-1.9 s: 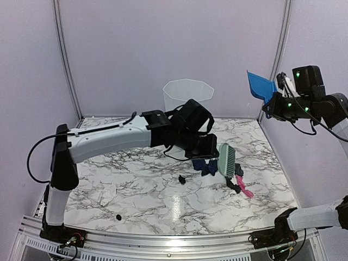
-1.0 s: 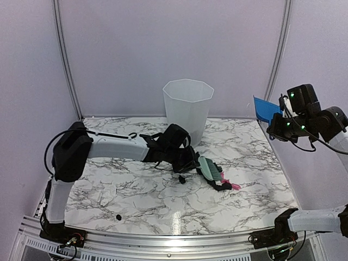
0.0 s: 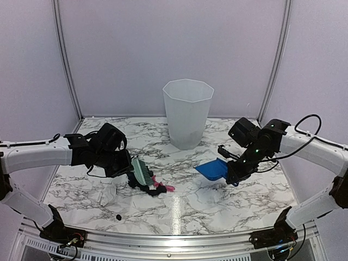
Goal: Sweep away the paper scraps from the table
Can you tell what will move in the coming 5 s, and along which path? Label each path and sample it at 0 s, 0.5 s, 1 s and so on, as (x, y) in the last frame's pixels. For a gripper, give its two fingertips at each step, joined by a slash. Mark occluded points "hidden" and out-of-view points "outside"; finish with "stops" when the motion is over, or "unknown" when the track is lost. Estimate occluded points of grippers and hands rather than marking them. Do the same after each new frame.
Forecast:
green hand brush: (140, 171) (135, 166) (129, 158) (125, 146) (119, 142) (107, 154) (121, 157) (137, 160) (146, 163) (149, 164) (146, 159)
blue dustpan: (214, 170) (191, 196) (178, 197) (171, 190) (171, 189) (168, 183) (166, 180) (165, 180) (165, 179) (166, 177) (165, 175)
pink paper scrap: (162, 185) (154, 185) (152, 182) (150, 181) (150, 181) (148, 178) (148, 176) (153, 178) (155, 182) stops
long black paper scrap: (153, 190) (146, 190) (146, 190) (145, 190) (145, 190) (141, 187) (138, 184) (139, 183) (140, 183) (143, 182) (149, 181)
navy paper scrap: hidden (116, 167) (116, 167) (116, 167) (116, 167) (116, 167) (129, 165) (146, 167) (156, 171) (158, 172) (157, 169)
navy paper scrap: (135, 173) (131, 172) (131, 171) (130, 170) (130, 169) (130, 169) (138, 167) (153, 169) (162, 172) (164, 171) (164, 168)
dark grey paper scrap: (148, 172) (145, 172) (145, 170) (145, 169) (145, 170) (145, 170) (151, 167) (160, 168) (170, 173) (172, 173) (172, 170)
small black paper scrap: (132, 184) (127, 184) (126, 184) (126, 184) (126, 184) (124, 185) (120, 184) stops
robot's left gripper: (131, 169)/(132, 168) (127, 162)/(127, 161) (120, 157)/(120, 156) (119, 144)/(119, 144) (119, 135)/(120, 135) (103, 147)/(104, 147) (121, 150)/(122, 151) (137, 154)/(137, 154) (144, 159)/(144, 159) (147, 159)/(147, 159) (142, 153)/(143, 153)
robot's right gripper: (228, 182)/(228, 182) (210, 204)/(210, 204) (198, 203)/(198, 203) (192, 194)/(192, 193) (192, 193)/(193, 192) (188, 188)/(189, 187) (185, 186)/(186, 185) (184, 186)/(185, 185) (184, 184)/(184, 184) stops

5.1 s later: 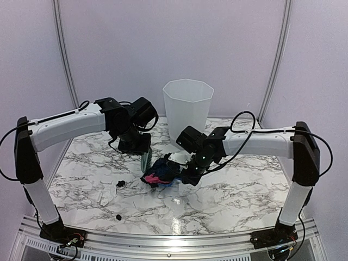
green hand brush: (145, 158) (135, 151) (122, 147) (109, 145) (101, 148) (100, 151) (100, 153) (101, 153) (107, 149) (113, 146) (119, 140)
blue dustpan: (165, 174) (164, 169) (162, 161) (158, 146) (152, 124) (152, 108) (163, 91) (174, 81) (177, 80) (180, 79) (181, 73)
pink paper scrap: (155, 179) (155, 175) (154, 171) (150, 159) (142, 137) (142, 120) (153, 98) (165, 83) (170, 79) (175, 76) (183, 82)
long black paper scrap: (150, 181) (178, 193) (207, 201) (228, 206) (231, 208) (231, 208) (231, 208) (231, 208) (236, 209) (241, 211) (244, 212)
navy paper scrap: (157, 169) (155, 163) (152, 156) (146, 141) (140, 117) (140, 101) (153, 81) (166, 70) hidden hidden hidden
navy paper scrap: (164, 167) (163, 162) (161, 154) (158, 139) (154, 116) (154, 101) (166, 85) (177, 77) hidden hidden hidden
dark grey paper scrap: (172, 169) (171, 166) (170, 158) (166, 145) (161, 123) (162, 108) (174, 90) (185, 82) (189, 88) (193, 94) hidden
robot's left gripper: (142, 153)/(142, 153) (131, 148)/(132, 148) (121, 146)/(122, 146) (100, 142)/(101, 142) (95, 146)/(96, 146) (93, 150)/(94, 150) (94, 152)/(94, 151) (94, 152)/(95, 152) (100, 149)/(100, 149) (107, 143)/(107, 142) (114, 135)/(114, 135)
robot's right gripper: (184, 182)/(184, 181) (183, 181)/(183, 181) (184, 178)/(184, 177) (178, 158)/(178, 157) (171, 140)/(172, 140) (169, 122)/(170, 121) (179, 104)/(180, 104) (184, 94)/(185, 94) (182, 100)/(183, 100) (188, 94)/(189, 94) (187, 85)/(187, 86)

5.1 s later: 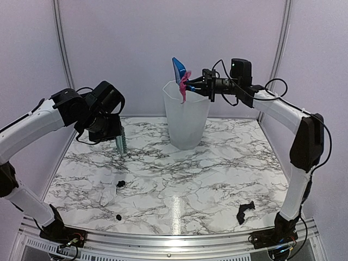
green hand brush: (120, 139) (139, 128) (167, 134) (210, 167) (252, 200) (226, 213) (185, 201) (150, 192) (135, 186) (124, 180) (121, 170)
blue dustpan: (181, 72) (184, 66) (192, 61) (209, 61) (226, 61) (228, 62) (224, 63) (206, 64) (183, 103) (168, 154) (175, 189)
long black paper scrap: (244, 212) (244, 212) (244, 212) (244, 212) (244, 212) (229, 209) (197, 201) hidden hidden (125, 192) (137, 192)
robot's left gripper: (114, 135)/(115, 135) (136, 118)/(137, 118) (152, 125)/(153, 125) (213, 166)/(214, 166) (242, 191)/(243, 191) (217, 205)/(218, 205) (172, 193)/(172, 193) (141, 188)/(141, 188) (117, 185)/(118, 185) (113, 176)/(113, 176) (111, 164)/(111, 164)
robot's right gripper: (187, 85)/(188, 86) (188, 70)/(189, 71) (200, 71)/(200, 72) (223, 59)/(223, 60) (229, 78)/(230, 78) (233, 79)/(233, 80) (231, 82)/(231, 82) (214, 83)/(215, 83) (182, 107)/(182, 107) (185, 173)/(186, 172) (198, 197)/(199, 197)

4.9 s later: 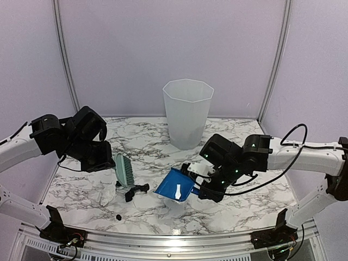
green hand brush: (123, 170) (115, 171) (106, 168) (101, 165) (110, 169) (119, 174) (136, 177) (141, 174) (120, 174) (92, 185) (91, 190)
blue dustpan: (176, 185) (172, 198) (169, 202) (166, 201) (164, 200) (161, 199) (159, 199) (159, 199) (159, 205) (154, 213) (141, 214)
long black paper scrap: (135, 191) (140, 194) (141, 195) (141, 195) (139, 195) (138, 195) (141, 200) (150, 208) (155, 218) (153, 227) (144, 228)
small black paper scrap: (119, 183) (119, 183) (119, 183) (120, 183) (123, 184) (126, 185) (142, 193) (150, 197) (152, 205) (147, 214) (134, 215)
white paper scrap: (107, 195) (107, 195) (107, 195) (107, 195) (109, 197) (110, 198) (116, 202) stops
robot's left gripper: (113, 165)/(113, 165) (101, 169)/(102, 169) (100, 166)/(100, 166) (84, 161)/(84, 161) (88, 162)/(88, 162) (110, 168)/(110, 168) (133, 172)/(134, 172) (138, 171)/(138, 171) (109, 163)/(110, 163) (80, 179)/(81, 179) (86, 185)/(87, 185)
robot's right gripper: (200, 197)/(200, 196) (195, 208)/(195, 207) (189, 209)/(190, 208) (189, 208)/(189, 207) (185, 205)/(185, 205) (182, 205)/(182, 205) (181, 205)/(181, 205) (181, 206)/(181, 205) (184, 208)/(184, 207) (176, 221)/(177, 221) (166, 221)/(166, 220)

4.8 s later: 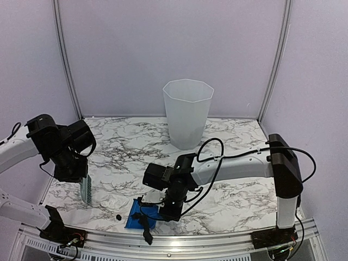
green hand brush: (85, 189) (100, 193) (116, 195) (119, 189) (105, 197) (92, 209) (107, 211) (114, 211) (116, 207) (122, 198) (126, 184)
blue dustpan: (143, 215) (137, 213) (137, 210) (144, 207) (145, 210) (138, 216) (135, 216) (135, 215) (139, 211) (140, 202) (144, 191)
long black paper scrap: (146, 229) (141, 227) (141, 224) (145, 222) (146, 226) (142, 232) (140, 232) (140, 232) (142, 227) (142, 217) (147, 206)
small black paper scrap: (136, 216) (132, 214) (132, 211) (138, 209) (139, 213) (133, 219) (131, 219) (130, 219) (134, 214) (137, 204) (140, 194)
tiny black paper ball: (119, 217) (118, 217) (115, 219) (113, 222) (113, 222) (113, 222) (119, 218) (122, 216) (126, 212) (132, 204) (137, 194)
white paper scrap: (116, 202) (117, 201) (129, 202) (138, 201) (142, 204) (135, 210) (132, 210) (132, 209) (137, 204) (140, 195) (143, 184)
robot's left gripper: (80, 181)/(81, 181) (97, 187)/(98, 187) (114, 187)/(114, 187) (114, 182)/(115, 182) (89, 190)/(90, 190) (83, 202)/(84, 202) (101, 204)/(102, 204) (107, 203)/(108, 203) (107, 199)/(108, 199) (116, 190)/(117, 190) (119, 178)/(119, 178)
robot's right gripper: (166, 220)/(167, 219) (160, 219)/(160, 218) (159, 216)/(159, 216) (165, 211)/(165, 211) (170, 220)/(170, 219) (163, 222)/(163, 221) (158, 221)/(158, 220) (158, 221)/(158, 220) (162, 219)/(162, 218) (160, 210)/(161, 209) (162, 204)/(163, 204)

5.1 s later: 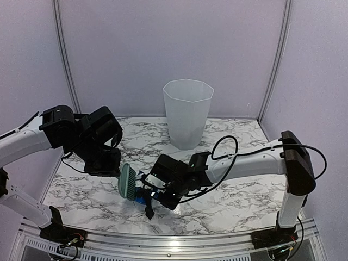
green hand brush: (126, 181) (112, 165) (94, 155) (94, 156) (98, 157) (106, 158) (135, 165) (166, 177) (179, 175) (162, 168) (125, 152)
blue dustpan: (145, 190) (147, 184) (140, 174) (135, 155) (139, 131) (162, 92) (176, 81) (185, 66) (186, 60) (202, 66) (234, 119)
long black paper scrap: (148, 204) (154, 199) (152, 200) (177, 236) (229, 259) hidden hidden hidden hidden hidden hidden
small black paper scrap: (140, 192) (144, 188) (140, 178) (136, 160) (138, 144) hidden hidden hidden hidden hidden hidden
tiny black paper ball: (138, 192) (140, 188) (134, 179) (129, 161) (130, 144) hidden hidden hidden (191, 101) hidden hidden
white paper scrap: (144, 182) (149, 176) (144, 167) (139, 148) (147, 125) (169, 87) hidden hidden hidden hidden hidden
robot's left gripper: (118, 174)/(118, 174) (104, 160)/(104, 160) (86, 149)/(87, 149) (88, 148)/(89, 148) (91, 152)/(91, 152) (97, 152)/(98, 152) (126, 159)/(126, 159) (156, 170)/(157, 170) (168, 168)/(169, 168) (148, 161)/(149, 161) (113, 150)/(114, 150)
robot's right gripper: (163, 201)/(163, 200) (169, 196)/(170, 195) (161, 184)/(162, 184) (158, 170)/(158, 170) (156, 144)/(157, 144) (176, 104)/(177, 104) (182, 97)/(182, 97) (189, 79)/(189, 80) (191, 72)/(191, 72) (209, 82)/(209, 82) (240, 140)/(240, 140)

